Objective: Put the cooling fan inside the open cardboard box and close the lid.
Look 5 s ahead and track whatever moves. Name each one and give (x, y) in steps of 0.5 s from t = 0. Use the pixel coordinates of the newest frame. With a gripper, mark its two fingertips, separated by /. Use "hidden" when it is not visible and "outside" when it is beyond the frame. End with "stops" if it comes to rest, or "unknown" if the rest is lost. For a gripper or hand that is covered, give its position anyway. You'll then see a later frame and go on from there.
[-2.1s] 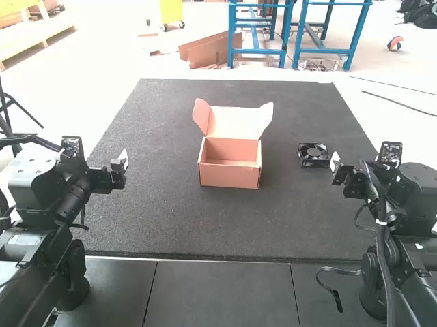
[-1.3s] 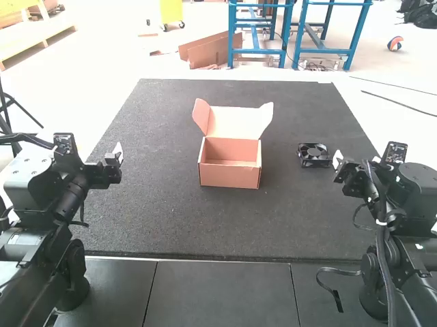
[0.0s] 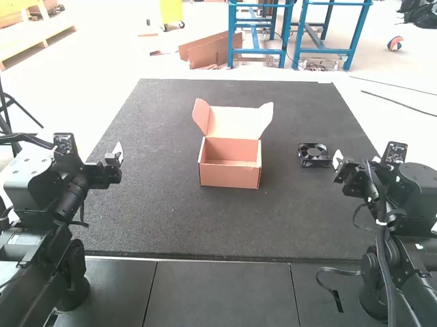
robot's left gripper: (82, 147)/(120, 145) (83, 147)/(120, 145) (74, 129)/(113, 127) (70, 113)/(110, 111) (81, 89)/(119, 86) (104, 89)/(139, 87) (120, 101)/(154, 100) (111, 101)/(147, 100) stops
robot's right gripper: (339, 156)/(374, 161) (339, 155)/(374, 161) (352, 133)/(390, 140) (360, 103)/(400, 111) (356, 75)/(397, 79) (348, 96)/(384, 99) (347, 124)/(380, 126) (337, 137)/(365, 138) (331, 140)/(357, 142) (327, 146)/(352, 149) (326, 146)/(351, 149)

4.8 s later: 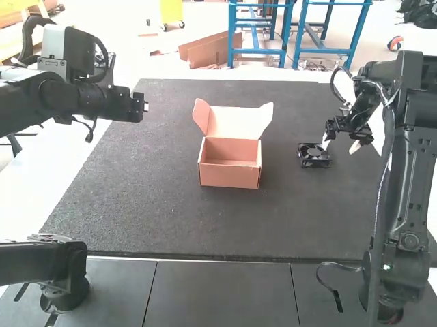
black cooling fan: (314, 155) (314, 155) (322, 155) (322, 131) (297, 86) (253, 100) (231, 119) (230, 141) (231, 154) (234, 164) (234, 164)
robot's left gripper: (111, 103)/(148, 103) (112, 102)/(148, 102) (112, 102)/(148, 102) (112, 102)/(148, 102) (113, 109)/(148, 110) (105, 108)/(143, 110) (102, 104)/(140, 106) (102, 104)/(140, 106) (102, 102)/(140, 104) (115, 84)/(152, 85) (141, 91)/(173, 92)
robot's right gripper: (326, 146)/(350, 149) (325, 153)/(349, 156) (335, 154)/(335, 154) (337, 132)/(337, 132) (315, 90)/(315, 90) (257, 98)/(257, 98) (249, 122)/(249, 122) (245, 141)/(245, 141) (239, 149)/(252, 150) (233, 110)/(259, 118) (263, 89)/(290, 90)

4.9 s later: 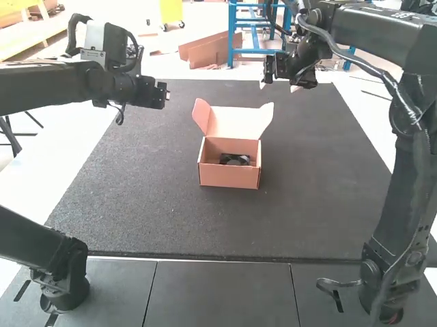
robot's left gripper: (136, 91)/(169, 92) (153, 99)/(183, 101) (160, 100)/(189, 102) (167, 97)/(195, 98) (175, 98)/(202, 99) (178, 100)/(205, 100) (178, 100)/(205, 101) (181, 102)/(208, 103) (180, 106)/(207, 107) (180, 111)/(208, 112) (180, 121)/(207, 122)
robot's right gripper: (263, 85)/(291, 87) (259, 93)/(285, 94) (258, 92)/(283, 95) (260, 95)/(281, 100) (260, 106)/(276, 110) (265, 107)/(271, 109) (269, 109)/(269, 109) (260, 106)/(260, 106) (260, 110)/(260, 110) (259, 116)/(259, 116) (261, 124)/(261, 124)

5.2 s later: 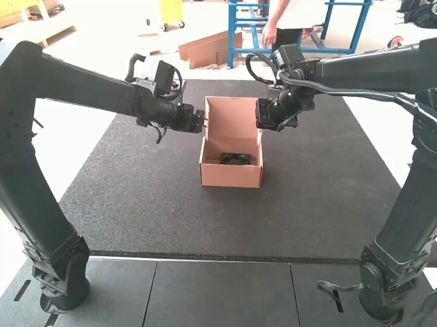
brown cardboard box with lid: (232, 142) (231, 145) (231, 147) (231, 149) (231, 150) (231, 150) (231, 150) (231, 152) (231, 160) stops
robot's left gripper: (181, 121)/(208, 121) (185, 133)/(211, 134) (175, 139)/(202, 141) (167, 121)/(197, 124) (171, 89)/(201, 91) (196, 76)/(225, 79) (205, 95)/(233, 99) (202, 105)/(230, 110) (208, 121)/(236, 128) (204, 139)/(230, 147) (204, 129)/(231, 136)
robot's right gripper: (260, 128)/(260, 128) (259, 142)/(259, 142) (259, 153)/(259, 153) (253, 157)/(269, 157) (248, 130)/(276, 131) (285, 104)/(317, 105) (299, 104)/(332, 104) (294, 104)/(325, 105) (294, 110)/(325, 111) (295, 113)/(326, 114) (293, 113)/(323, 115)

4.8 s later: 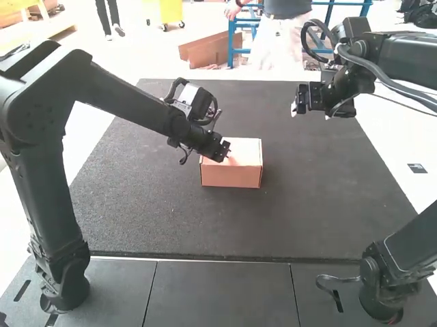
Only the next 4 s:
robot's left gripper: (204, 143)/(230, 151) (190, 43)/(222, 45) (165, 41)/(199, 41) (127, 82)/(163, 82) (123, 125)/(156, 128) (119, 143)/(152, 145) (97, 146)/(132, 143) (94, 149)/(131, 148) (84, 150)/(122, 147)
robot's right gripper: (295, 113)/(326, 114) (287, 98)/(316, 101) (297, 81)/(329, 81) (309, 104)/(343, 103) (324, 119)/(361, 116) (326, 145)/(363, 142) (332, 153)/(370, 152) (335, 156)/(373, 158) (335, 157)/(373, 158)

